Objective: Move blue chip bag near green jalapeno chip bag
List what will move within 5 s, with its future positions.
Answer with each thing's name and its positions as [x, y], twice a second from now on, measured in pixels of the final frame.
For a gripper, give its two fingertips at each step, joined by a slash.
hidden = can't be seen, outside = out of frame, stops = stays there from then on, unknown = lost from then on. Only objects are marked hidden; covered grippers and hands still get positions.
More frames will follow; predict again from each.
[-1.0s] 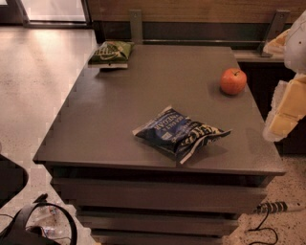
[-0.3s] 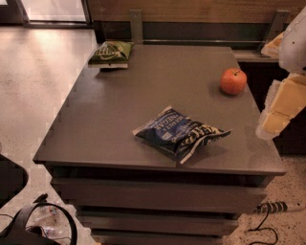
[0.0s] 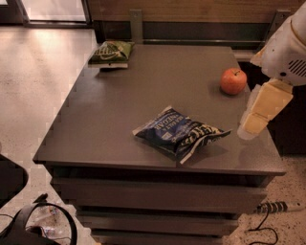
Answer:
blue chip bag: [179, 134] [179, 134] [177, 133] [175, 130] [175, 124] [175, 123] [175, 123] [172, 116] [165, 96] [156, 70] [152, 49]
robot gripper: [244, 135]/[252, 61] [217, 143]/[232, 77] [194, 148]/[212, 92] [174, 153]/[191, 107] [170, 150]/[182, 117] [170, 144]/[179, 124] [170, 141]/[177, 128] [167, 134]/[173, 122] [160, 114]/[165, 103] [152, 89]/[158, 79] [149, 68]/[154, 58]

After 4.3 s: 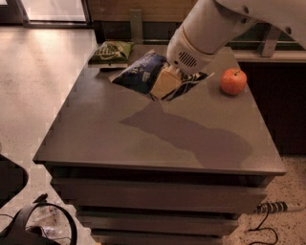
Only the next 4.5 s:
blue chip bag: [157, 78] [154, 56] [150, 35] [147, 22] [148, 25] [151, 30] [155, 33] [157, 36] stops
robot gripper: [153, 96]/[159, 86] [150, 75]/[156, 65] [147, 54]/[152, 44] [145, 40]/[150, 31] [146, 42]/[149, 33] [148, 44]/[151, 37] [151, 47]/[155, 40] [153, 49]/[156, 41] stops

